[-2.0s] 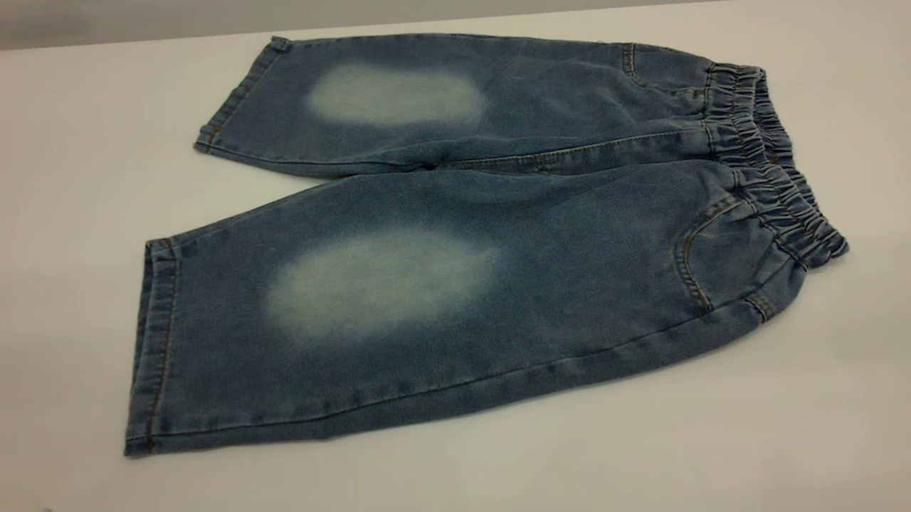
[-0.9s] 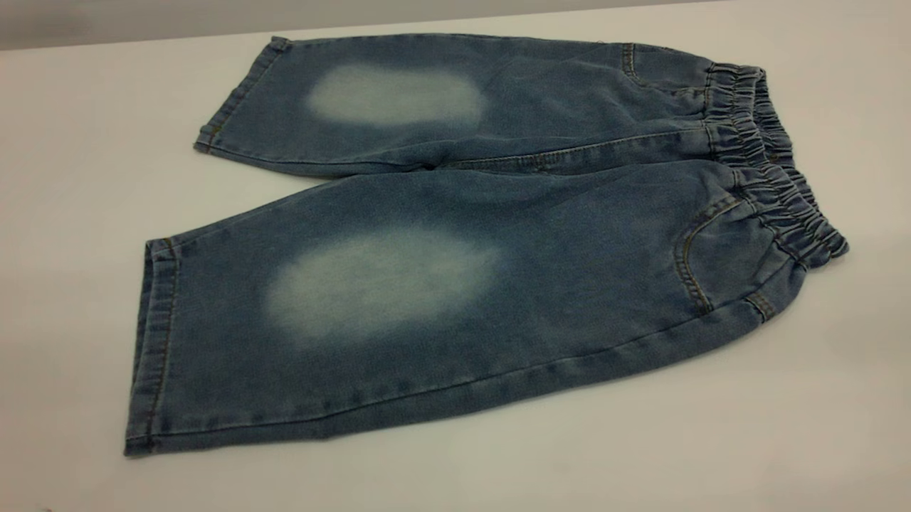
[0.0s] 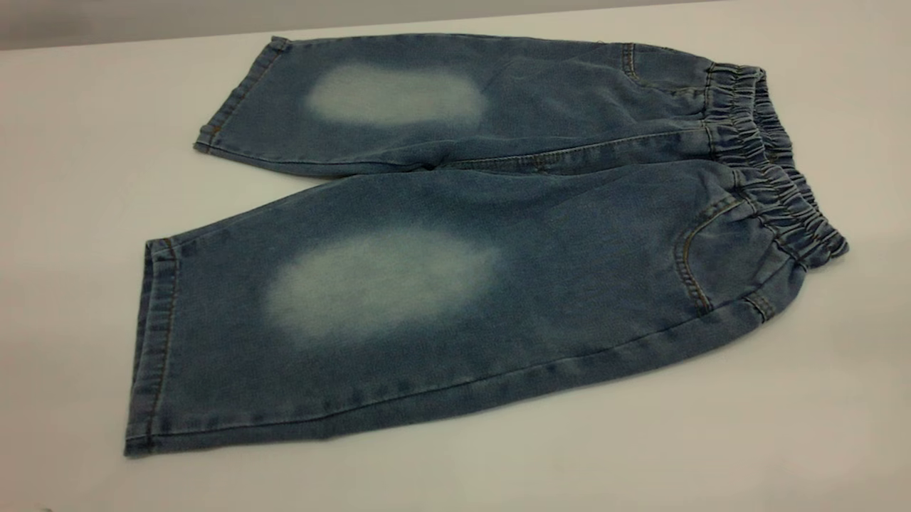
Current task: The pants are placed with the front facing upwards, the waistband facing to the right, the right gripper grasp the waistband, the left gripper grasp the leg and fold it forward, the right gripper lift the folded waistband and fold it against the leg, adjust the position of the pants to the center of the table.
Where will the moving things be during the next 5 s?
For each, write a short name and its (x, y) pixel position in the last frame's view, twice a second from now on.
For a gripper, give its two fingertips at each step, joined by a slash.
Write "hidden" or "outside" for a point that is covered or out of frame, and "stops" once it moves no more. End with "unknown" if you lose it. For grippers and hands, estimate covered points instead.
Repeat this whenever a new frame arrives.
left gripper: outside outside outside (20, 73)/(10, 107) (154, 129)/(140, 159) (202, 146)/(186, 174) (198, 134)/(184, 163) (199, 134)/(184, 162) (199, 135)/(184, 164) (199, 136)/(184, 165) (201, 175)/(184, 202)
right gripper: outside outside outside (872, 88)/(907, 108) (787, 232)/(852, 249) (799, 207)/(860, 230) (840, 192)/(898, 219) (827, 219)/(878, 249) (802, 231)/(850, 263) (783, 212)/(826, 243) (772, 206)/(800, 232)

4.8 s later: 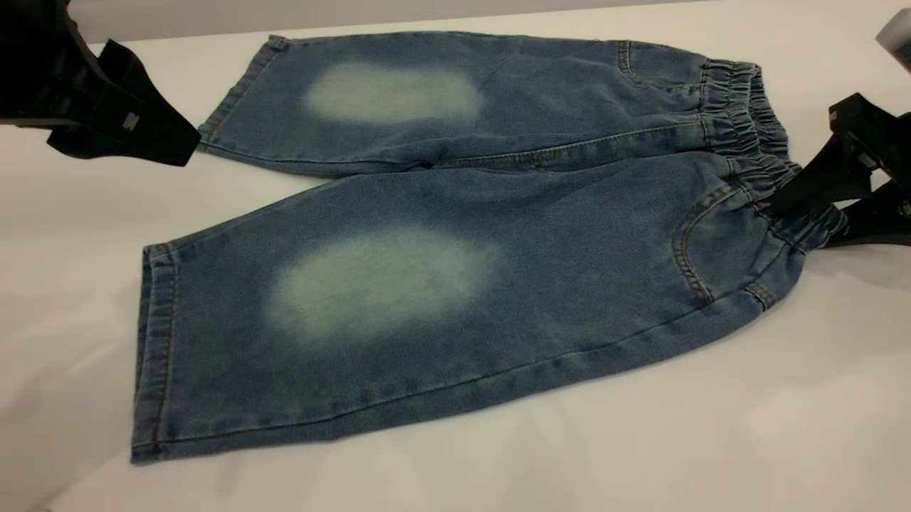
blue denim pants: (460, 229) (459, 228) (458, 228) (458, 228) (458, 228) (458, 228) (458, 227) (458, 225) (461, 219) (472, 199) (488, 188)
left gripper: (199, 137)/(184, 165) (203, 217)/(184, 243) (194, 313)/(170, 336) (166, 406)/(141, 429) (173, 444)/(146, 465) (182, 452)/(156, 471) (186, 444)/(163, 463) (189, 423)/(168, 441) (197, 360)/(177, 377) (191, 237)/(179, 256) (169, 142)/(161, 164)
right gripper: (772, 205)/(806, 236) (773, 208)/(794, 228) (774, 209)/(784, 220) (773, 204)/(783, 216) (773, 202)/(783, 214) (771, 201)/(781, 213) (768, 199)/(778, 211) (758, 188)/(768, 202) (743, 175)/(753, 190) (755, 160)/(765, 176) (794, 155)/(803, 171)

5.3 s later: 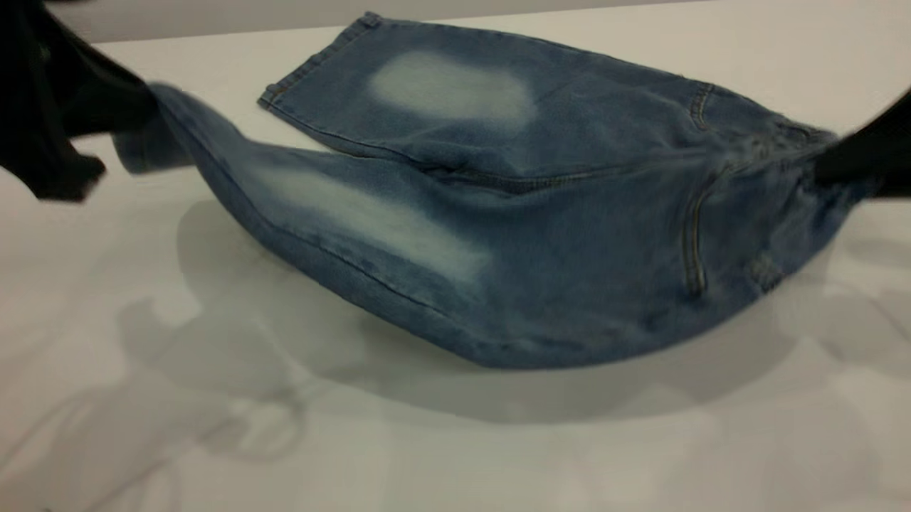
blue denim pants: (497, 196) (514, 243) (505, 261) (489, 183) (521, 151) (560, 149) (576, 157) (587, 169) (590, 173) (594, 185) (594, 186)
left gripper: (157, 98)/(149, 121) (117, 98)/(111, 122) outside outside outside (297, 10)/(283, 21) (332, 34)/(315, 48) (362, 64)/(345, 78) (372, 61)/(353, 76) (372, 55)/(355, 70) (378, 16)/(361, 36)
right gripper: (814, 168)/(823, 185) (827, 262)/(835, 281) (855, 270)/(863, 288) (880, 214)/(888, 232) outside outside outside (870, 146)/(881, 158) (862, 135)/(877, 149) (857, 118)/(910, 157) (859, 140)/(910, 180)

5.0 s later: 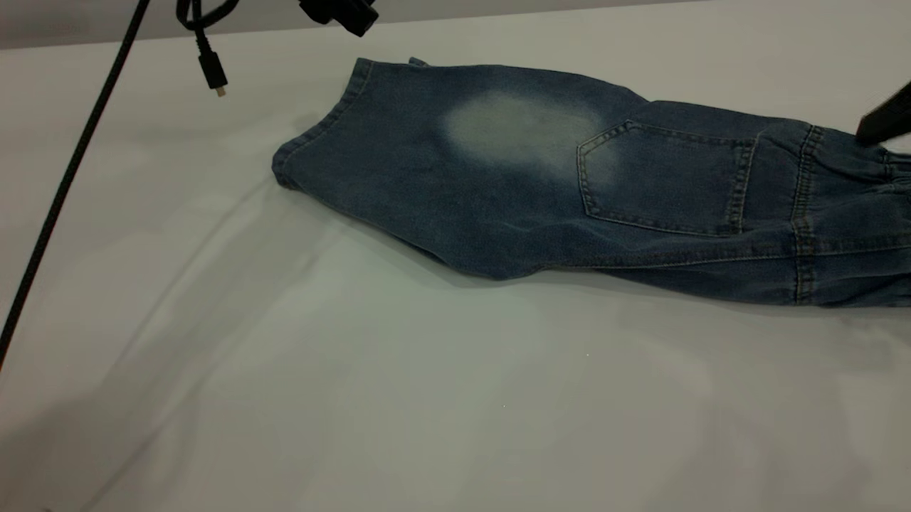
left gripper: (377, 16)/(360, 36) (392, 17)/(377, 37) (420, 21)/(403, 42) (427, 19)/(409, 42) (431, 20)/(414, 43) stops
right gripper: (860, 138)/(910, 178) (853, 169)/(910, 202) (848, 182)/(910, 216) (845, 197)/(910, 224) (836, 180)/(910, 212) (864, 182)/(910, 217) outside outside outside outside (897, 186)/(910, 206)

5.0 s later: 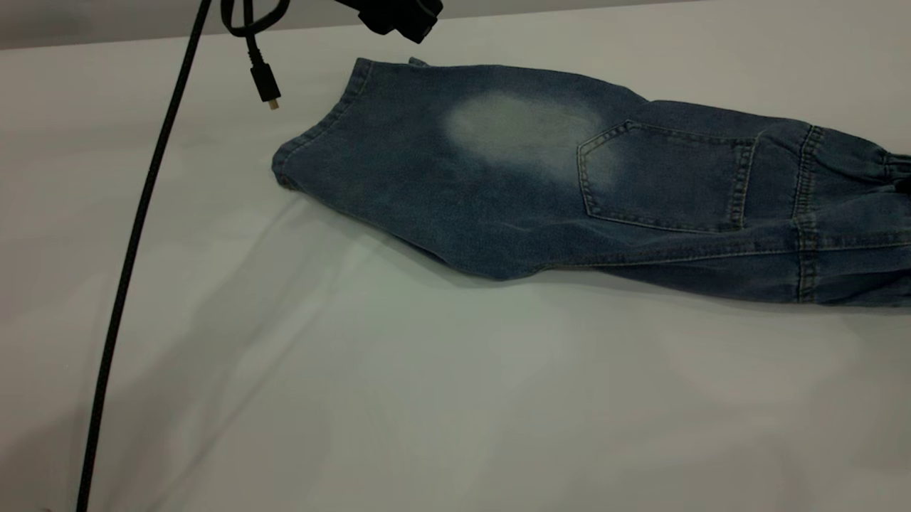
blue denim pants: (594, 186) (596, 184) (596, 183) (586, 175) (569, 164) (544, 151) (535, 146) (534, 144) (532, 143) (522, 145) (509, 151)
left gripper: (437, 20)/(420, 43) (442, 21)/(424, 44) (503, 82)/(487, 102) (510, 155)/(495, 174) (516, 199)/(500, 216) (516, 200)/(501, 217) (493, 176)/(477, 192) (455, 136)/(440, 152) (396, 127)/(382, 142) (381, 148)/(367, 164) (397, 161)/(381, 176)
right gripper: (897, 186)/(910, 206) outside outside outside outside (695, 13)/(703, 27) outside outside outside outside outside

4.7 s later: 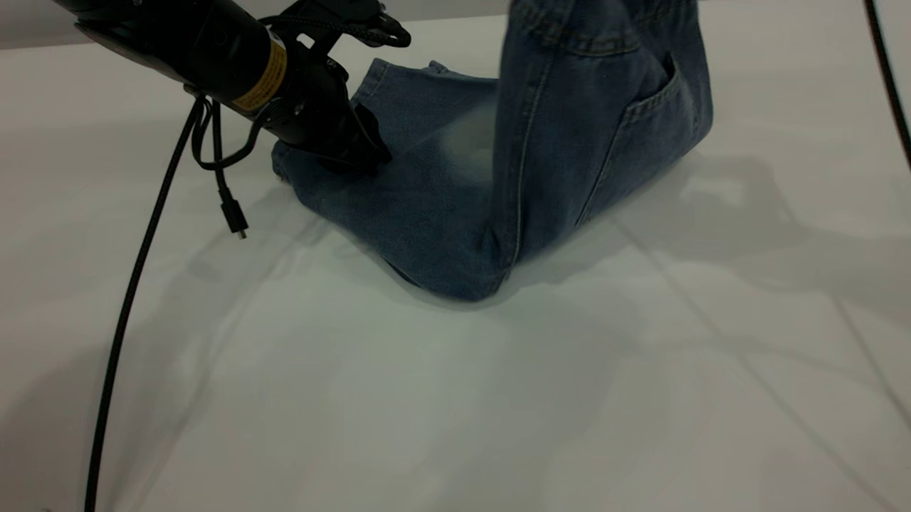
blue denim pants: (517, 146) (505, 154) (495, 157) (493, 158) (493, 159) (481, 163) (461, 170) (455, 177) stops
right gripper: outside outside outside outside outside outside (349, 28)/(367, 43) (309, 9)/(342, 19) (249, 10)/(319, 44) (279, 59)/(371, 85) (342, 90)/(432, 97)

